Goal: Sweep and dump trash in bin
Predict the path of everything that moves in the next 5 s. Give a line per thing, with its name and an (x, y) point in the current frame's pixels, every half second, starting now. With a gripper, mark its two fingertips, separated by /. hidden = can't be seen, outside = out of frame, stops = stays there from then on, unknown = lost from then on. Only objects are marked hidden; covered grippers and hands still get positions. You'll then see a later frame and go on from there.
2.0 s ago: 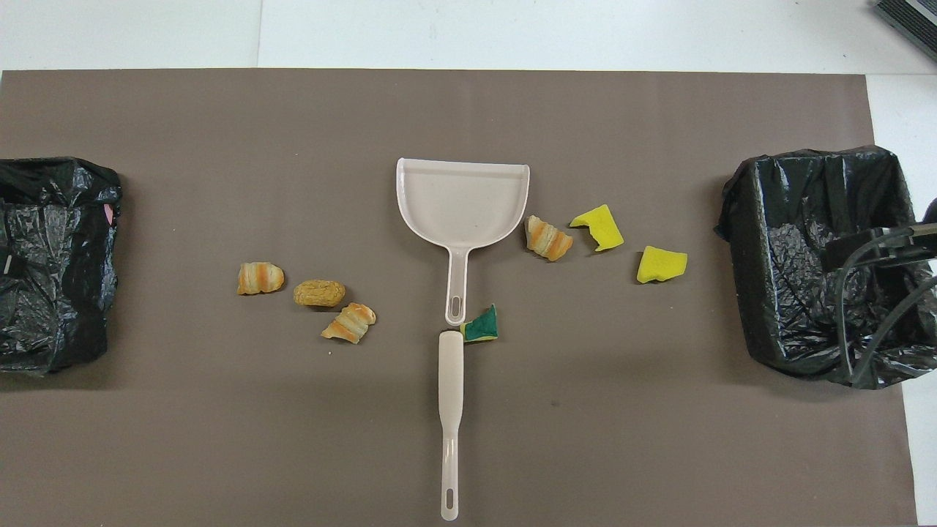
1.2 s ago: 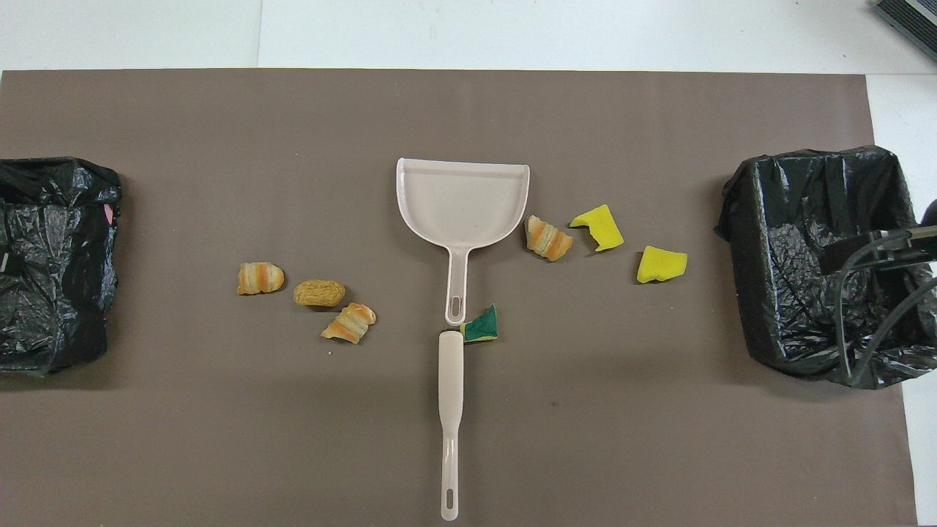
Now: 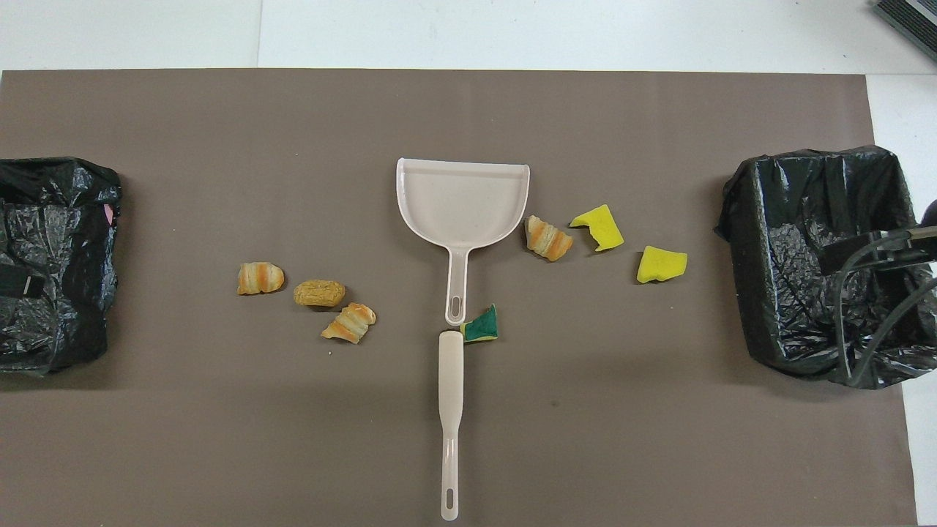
robot's left gripper: (29, 286)/outside (31, 293)/outside (36, 292)/outside (36, 291)/outside (36, 292)/outside (42, 292)/outside (148, 300)/(64, 289) (373, 372)/(302, 359) (463, 453)/(402, 442) (467, 463)/(410, 454) (468, 470)/(419, 463)
robot's right gripper: (906, 255)/(826, 263) (905, 255)/(826, 263) (901, 255)/(822, 264) (901, 255)/(822, 264) (900, 255)/(821, 264) (897, 255)/(818, 265) (884, 254)/(805, 265) (863, 260)/(789, 271) (853, 262)/(781, 273) stops

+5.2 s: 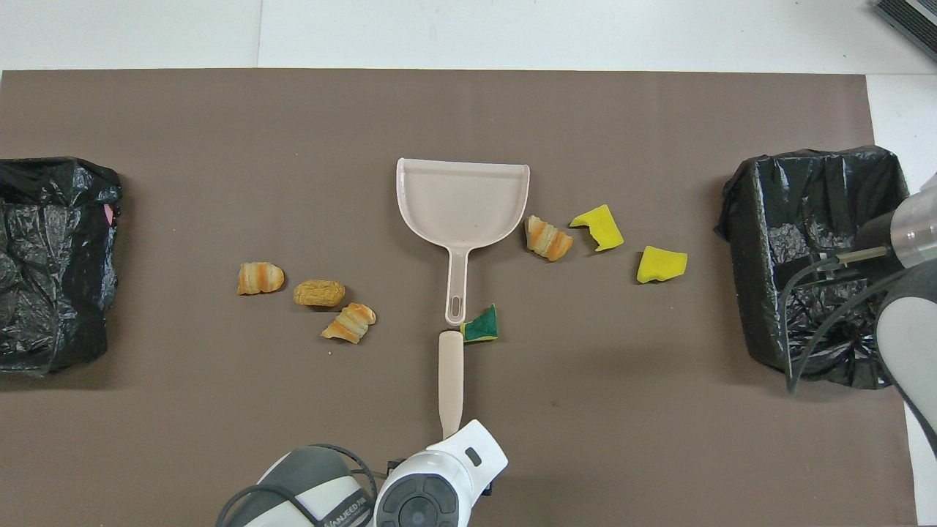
beige dustpan: (463, 217) (463, 217) (463, 217) (463, 217) (463, 217) (464, 216) (467, 216) (468, 218) (462, 220) (453, 224) (465, 240)
beige hand brush: (451, 419) (451, 419) (435, 417) (346, 356) (304, 316) (230, 282) (170, 263) (157, 267) (163, 275) stops
golden brown nugget: (319, 293) (319, 293) (319, 293) (299, 287) hidden hidden (286, 284) stops
striped bread piece: (348, 324) (348, 324) (348, 324) (320, 324) hidden hidden (300, 326) stops
green sponge scrap: (482, 325) (482, 325) (538, 313) (539, 313) (539, 313) hidden hidden hidden hidden hidden hidden
robot's left gripper: (465, 471)/(422, 465) (462, 474)/(432, 471) (439, 472)/(423, 471) (363, 406)/(347, 408) (324, 369)/(307, 373) (248, 329)/(231, 332) (174, 320)/(157, 322) (154, 325)/(138, 327) (158, 335)/(142, 335) stops
robot's right gripper: (852, 269)/(779, 280) (851, 275)/(779, 286) (847, 268)/(774, 279) (730, 234)/(663, 240) (559, 251)/(500, 249) (497, 260)/(452, 259) (486, 263)/(442, 265) (480, 262)/(435, 267) (467, 277)/(441, 278) (473, 277)/(454, 282) (517, 289)/(502, 303)

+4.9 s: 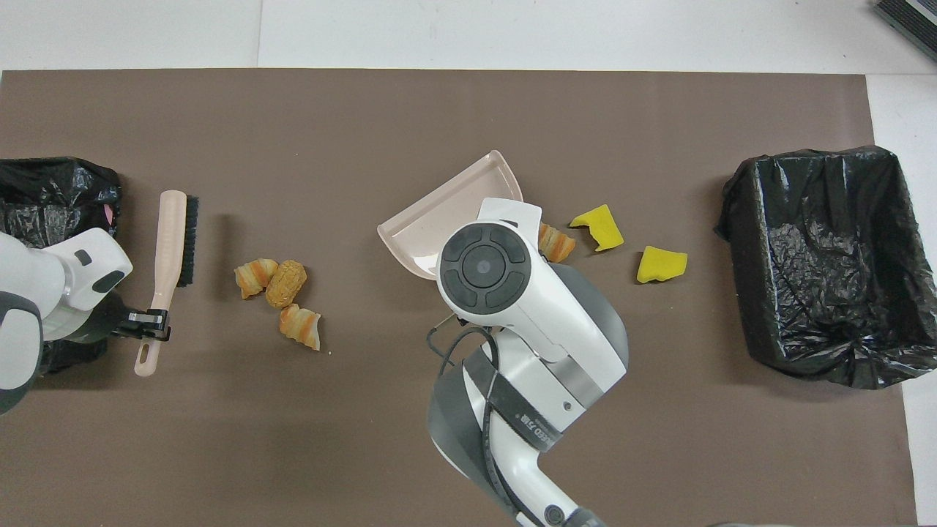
beige dustpan: (466, 230) (460, 270) (448, 290) (431, 291) (428, 289) (425, 287) (425, 286) (450, 271) (507, 250) (630, 229) (780, 220)
beige hand brush: (168, 275) (179, 284) (200, 306) (259, 326) (327, 331) (377, 325) (365, 327) (334, 359) (330, 405) (389, 454) (413, 473)
striped bread piece: (256, 277) (256, 277) (260, 276) (289, 273) (353, 272) (405, 271) (421, 270) (445, 254) (499, 233) (618, 215) (757, 206)
golden brown nugget: (286, 284) (286, 284) (288, 284) (314, 285) (377, 290) (426, 298) (441, 299) (468, 284) (526, 264) (650, 247) (796, 238)
striped bread piece: (300, 326) (300, 326) (300, 326) (313, 329) (347, 335) hidden (384, 331) (409, 319) (463, 301) (583, 287) (727, 277)
robot's left gripper: (161, 332)/(145, 332) (171, 333)/(155, 333) (189, 360)/(173, 361) (268, 374)/(252, 378) (346, 382)/(331, 385) (393, 384)/(378, 386) (391, 364)/(375, 366) (325, 409)/(308, 412) (336, 457)/(319, 460) (400, 517)/(383, 518) outside
robot's right gripper: (513, 283)/(495, 295) (536, 291)/(528, 310) (517, 284)/(515, 304) (504, 285)/(502, 304) (498, 280)/(497, 299) (496, 278)/(496, 296) (496, 277)/(495, 296) (512, 262)/(511, 281) (585, 235)/(585, 256) (716, 214)/(716, 236) (891, 211)/(891, 235)

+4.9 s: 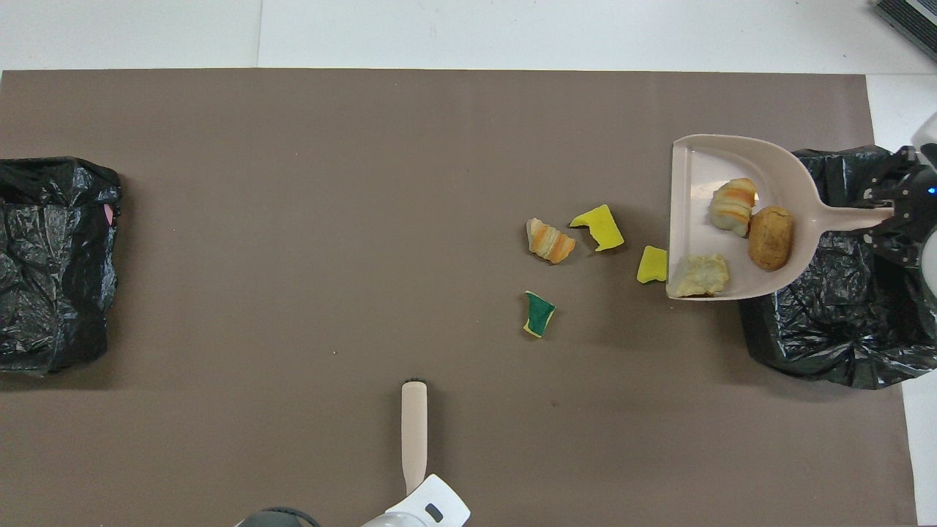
beige dustpan: (754, 218) (875, 225) (925, 232) (930, 230) (936, 221) (898, 214) (801, 199) (694, 190) (573, 188) (476, 185) (410, 203)
striped bread piece: (732, 205) (847, 211) (838, 255) (790, 288) stops
golden brown nugget: (772, 237) (882, 242) (870, 261) (821, 274) stops
striped bread piece: (701, 275) (817, 284) (828, 260) (795, 236) stops
robot's left gripper: outside outside (447, 471)/(395, 478) (411, 304)/(349, 311) (258, 249)/(182, 254) (131, 264)/(44, 260) (102, 276)/(15, 267) (94, 276)/(6, 265) (87, 275)/outside (88, 274)/outside (96, 276)/(7, 263)
robot's right gripper: (862, 206)/(862, 230) outside outside outside outside outside outside (772, 230)/(754, 247) (603, 248)/(583, 255) (484, 253)/(464, 253) (407, 272)/(388, 271)

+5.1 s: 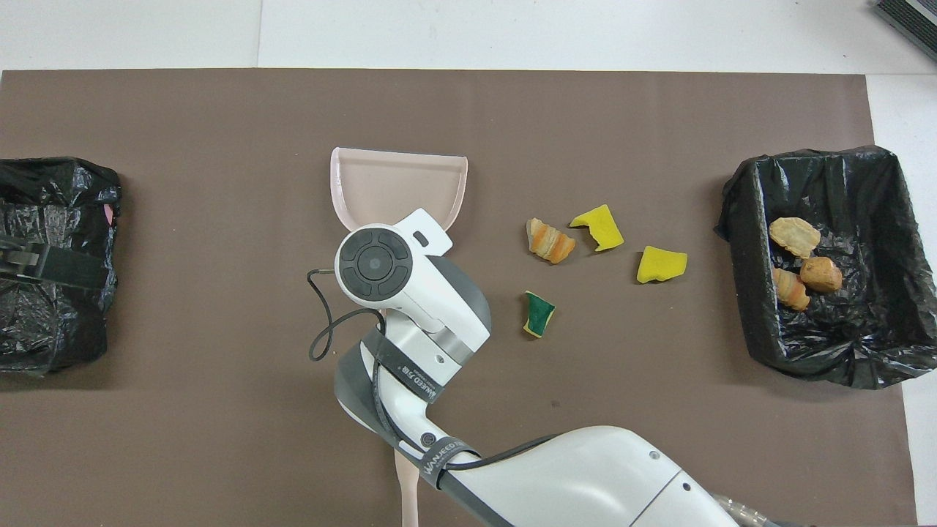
robot's left gripper: (96, 276)/(6, 263) (98, 277)/(8, 263) (88, 276)/outside (85, 277)/outside (100, 273)/(11, 259) (251, 249)/(176, 239) (357, 234)/(295, 231) (401, 249)/(345, 246) (408, 257)/(354, 253) (406, 258)/(358, 255) (405, 264)/(369, 262)
robot's right gripper: (402, 275)/(383, 274) (424, 253)/(370, 250) (506, 206)/(445, 209) (627, 166)/(565, 182) (738, 147)/(675, 171) (846, 141)/(774, 164) (898, 173)/(821, 192) (899, 224)/(820, 233) (890, 229)/(811, 238) (889, 228)/(810, 238) (906, 231)/(825, 241)

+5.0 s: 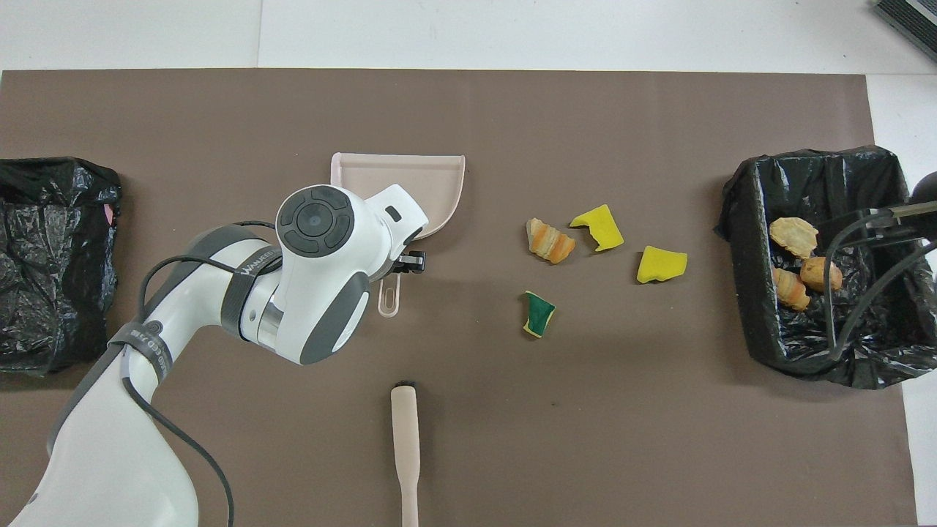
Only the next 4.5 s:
beige dustpan: (397, 211) (397, 210) (385, 201) (354, 185) (331, 192) (298, 207) (328, 223) (377, 235) (383, 248) (384, 261)
robot's left gripper: (407, 264)/(367, 261) (397, 267)/(379, 266) (379, 267)/(361, 261) (300, 236)/(286, 222) (247, 222)/(240, 202) (207, 224)/(204, 203) (243, 226)/(243, 207) (296, 236)/(297, 217) (305, 249)/(306, 230) (305, 261)/(307, 242)
robot's right gripper: (905, 230)/(823, 240) (894, 233)/(814, 243) (887, 244)/(808, 255) (844, 267)/(769, 282) (779, 303)/(710, 318) (670, 343)/(602, 356) (557, 399)/(492, 405) (478, 464)/(417, 472) (445, 505)/(389, 511) (439, 509)/(400, 513)

